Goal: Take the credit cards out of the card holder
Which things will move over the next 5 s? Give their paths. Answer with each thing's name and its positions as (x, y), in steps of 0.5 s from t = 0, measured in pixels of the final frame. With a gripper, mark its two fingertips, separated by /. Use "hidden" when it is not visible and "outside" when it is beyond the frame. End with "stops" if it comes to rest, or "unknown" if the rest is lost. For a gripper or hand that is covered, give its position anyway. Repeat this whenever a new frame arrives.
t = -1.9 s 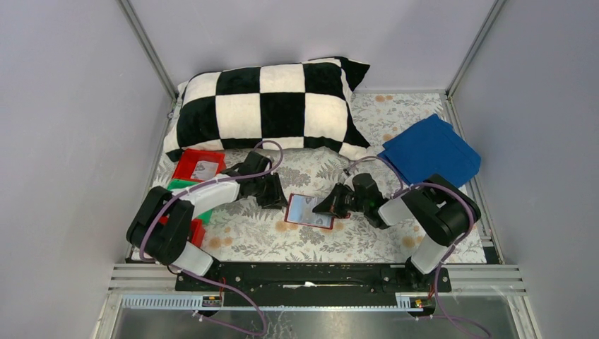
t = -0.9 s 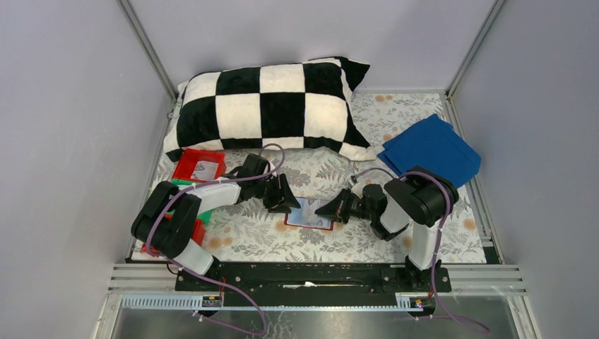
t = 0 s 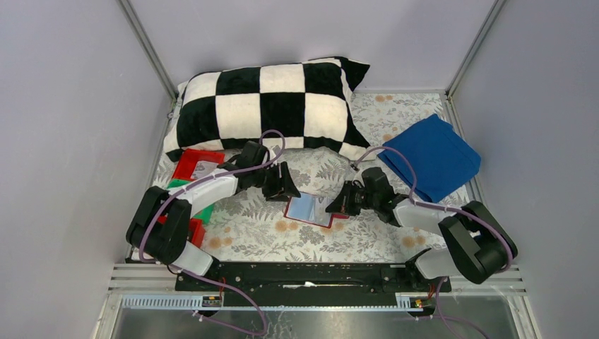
silver printed credit card: (323, 208) (310, 193) (300, 184) (299, 184) (271, 160) (227, 167) (208, 170) stops
robot's left gripper: (290, 200)/(301, 196) (287, 198)/(298, 192) (291, 192)/(297, 188) (295, 187)/(295, 187) (273, 167)/(273, 167) (217, 157)/(217, 157) (198, 165)/(198, 165) (205, 169)/(205, 169) (197, 162)/(200, 154) (277, 179)/(285, 175) (294, 205)/(302, 203)
robot's right gripper: (326, 209)/(326, 209) (315, 193)/(315, 193) (306, 185)/(306, 185) (304, 187)/(304, 187) (308, 181)/(315, 187) (312, 182)/(324, 188) (312, 184)/(324, 189) (313, 186)/(325, 192) (313, 187)/(325, 192) (322, 198)/(333, 203) (325, 207)/(333, 211)

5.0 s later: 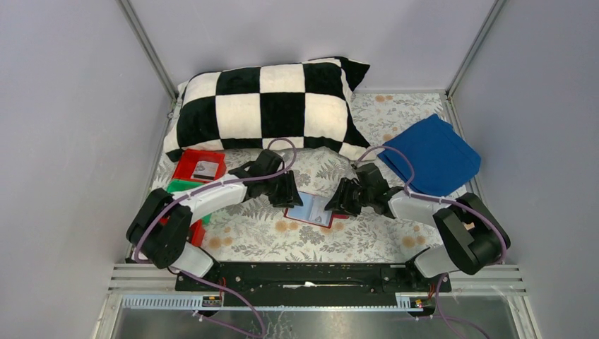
robot's right gripper: (325, 208)/(333, 211) (323, 209)/(331, 212) (323, 208)/(330, 211) (321, 205)/(329, 208) (320, 206)/(328, 209) (317, 205)/(325, 207) (313, 201)/(320, 204) (321, 208)/(328, 211) (320, 207)/(327, 210) (319, 206)/(325, 209) (314, 200)/(320, 202)

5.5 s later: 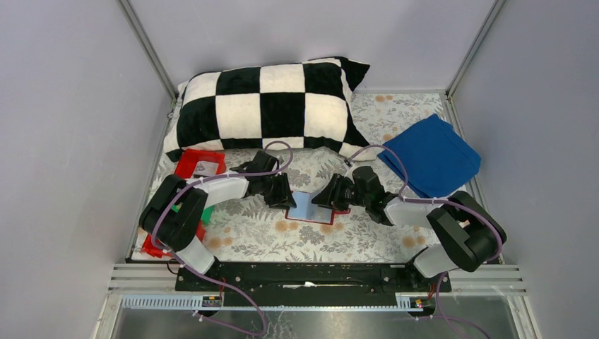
robot's right gripper: (311, 201)/(317, 203) (308, 198)/(313, 200) (307, 199)/(311, 201) (306, 198)/(308, 199) (305, 197)/(307, 199) (298, 196)/(308, 199) (299, 202)/(310, 205) (298, 201)/(310, 205) (300, 202)/(309, 205) (305, 201)/(314, 204) (316, 203)/(326, 206)

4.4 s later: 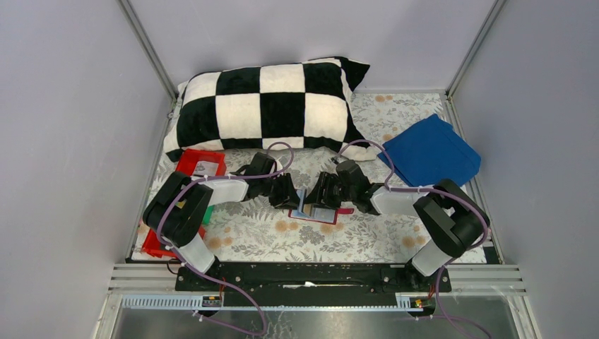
robot's left gripper: (298, 208)/(304, 205) (298, 208)/(304, 205) (298, 207)/(304, 205) (298, 208)/(304, 206) (298, 206)/(303, 204) (301, 204)/(307, 201) (303, 201)/(312, 197) (306, 202)/(306, 202) (294, 204)/(295, 204) (296, 191)/(300, 190) (300, 205)/(303, 204)
robot's right gripper: (304, 201)/(313, 204) (313, 202)/(323, 205) (324, 206)/(335, 208) (320, 204)/(328, 205) (312, 203)/(315, 203) (313, 204)/(316, 205) (314, 205)/(317, 206) (316, 206)/(318, 207) (318, 207)/(321, 208) (313, 200)/(317, 201) (310, 203)/(316, 206)

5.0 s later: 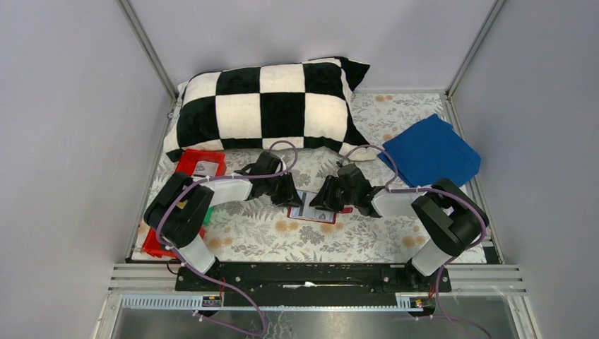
silver card with black stripe: (310, 205) (312, 205) (313, 205) (322, 205) (321, 188) (308, 182) (300, 177) (295, 176) hidden (207, 160) (207, 167)
robot's left gripper: (300, 205)/(303, 204) (301, 206)/(304, 205) (301, 206)/(304, 205) (300, 205)/(302, 204) (295, 188)/(301, 186) (292, 186)/(300, 182) (297, 183)/(300, 180) (297, 182)/(297, 182) (237, 154)/(237, 154) (210, 156)/(210, 156) (206, 165)/(206, 165)
robot's right gripper: (310, 203)/(316, 206) (313, 204)/(316, 206) (312, 207)/(312, 207) (324, 206)/(324, 206) (325, 190)/(325, 190) (308, 181)/(308, 181) (304, 180)/(304, 180) (304, 182)/(304, 184) (308, 180)/(321, 180) (310, 188)/(324, 188) (311, 192)/(325, 193)

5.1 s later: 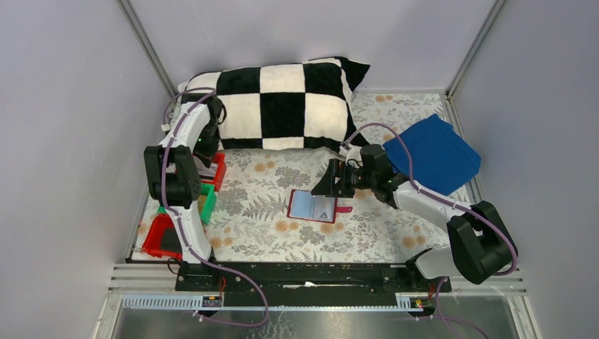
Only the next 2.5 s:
robot's left gripper: (206, 166)/(206, 166) (203, 178)/(209, 167) (204, 155)/(216, 139) (268, 183)/(289, 179) (265, 167)/(290, 167) (241, 139)/(271, 136)
robot's right gripper: (311, 192)/(325, 193) (312, 193)/(325, 194) (312, 193)/(327, 194) (326, 197)/(340, 201) (362, 145)/(391, 150) (397, 129)/(429, 139)

